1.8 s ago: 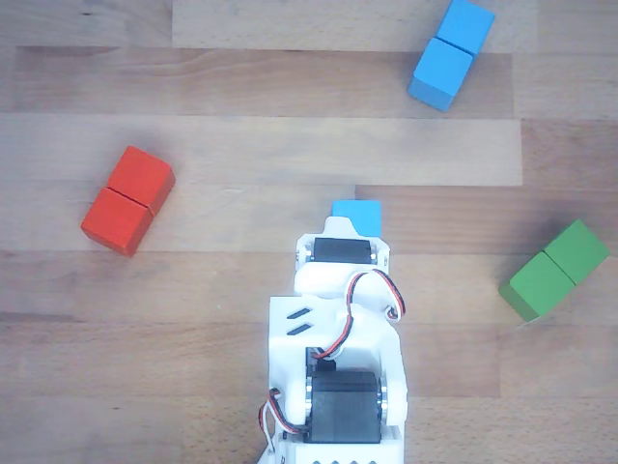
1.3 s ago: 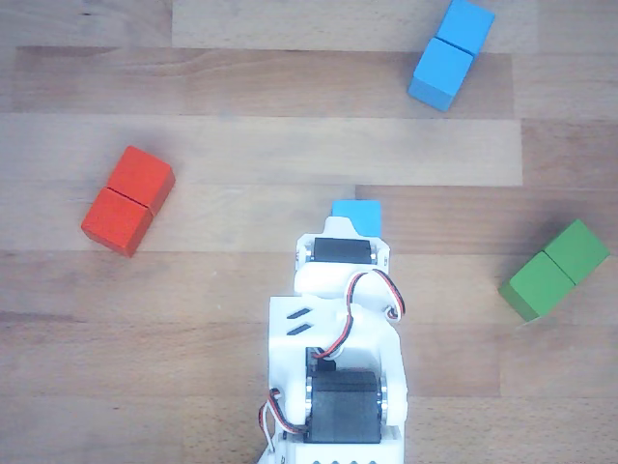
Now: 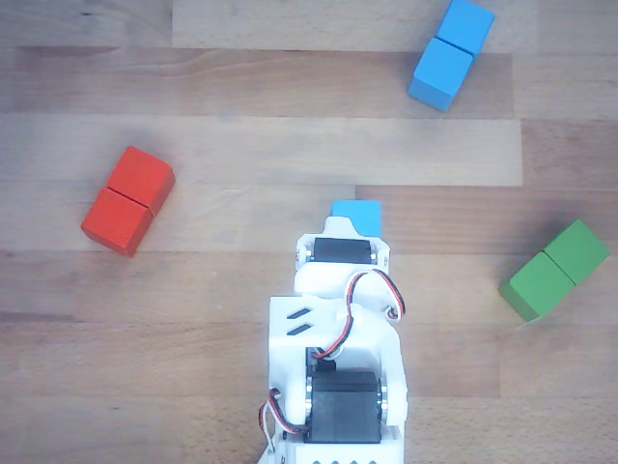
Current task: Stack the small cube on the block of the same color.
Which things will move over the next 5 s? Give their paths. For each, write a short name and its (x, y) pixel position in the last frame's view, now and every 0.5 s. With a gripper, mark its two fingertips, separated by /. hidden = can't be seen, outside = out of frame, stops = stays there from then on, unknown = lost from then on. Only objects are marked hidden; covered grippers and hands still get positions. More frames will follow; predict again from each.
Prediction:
white robot gripper: (338, 242)/(338, 253) (339, 242)/(339, 253) (342, 196)/(342, 208) (349, 196)/(348, 212) (359, 203)/(356, 240) (360, 174)/(356, 246) (359, 179)/(356, 253) (359, 196)/(356, 250) (363, 176)/(360, 221) (370, 130)/(366, 176) (376, 84)/(372, 130)

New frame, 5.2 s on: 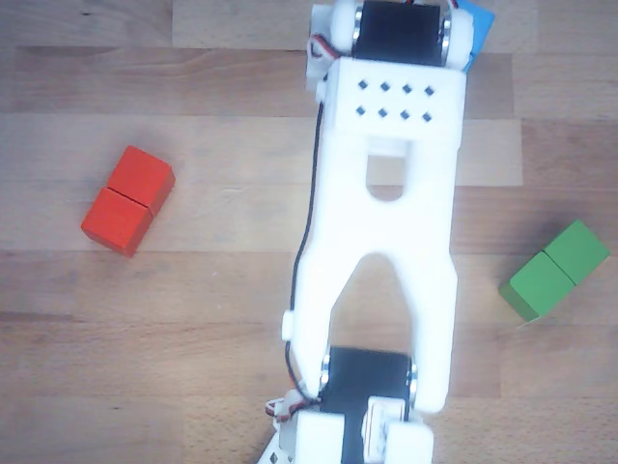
white robot gripper: (379, 66)/(375, 112) (444, 3)/(434, 47) (451, 7)/(441, 51) (464, 10)/(453, 54) (464, 11)/(453, 55) (459, 13)/(448, 58) (450, 17)/(440, 66) (449, 22)/(438, 79) (484, 19)/(466, 89) (545, 38)/(516, 106) (554, 52)/(522, 119)

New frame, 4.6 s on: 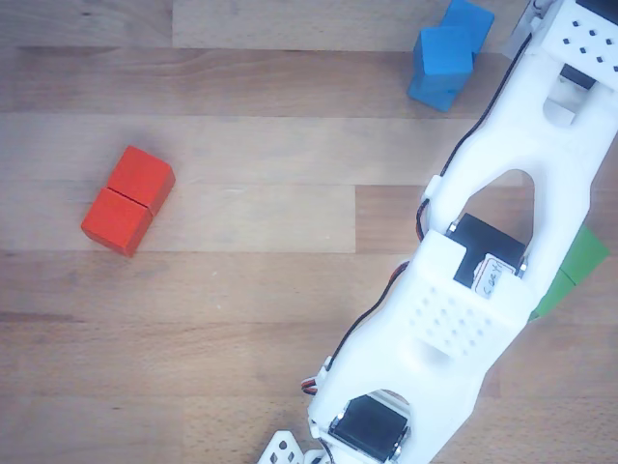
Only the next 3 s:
white robot gripper: (558, 43)/(526, 110) (553, 54)/(521, 121) (379, 135)/(388, 195) (330, 222)/(336, 254) (337, 223)/(338, 237) (338, 236)/(339, 248) (339, 242)/(339, 253)

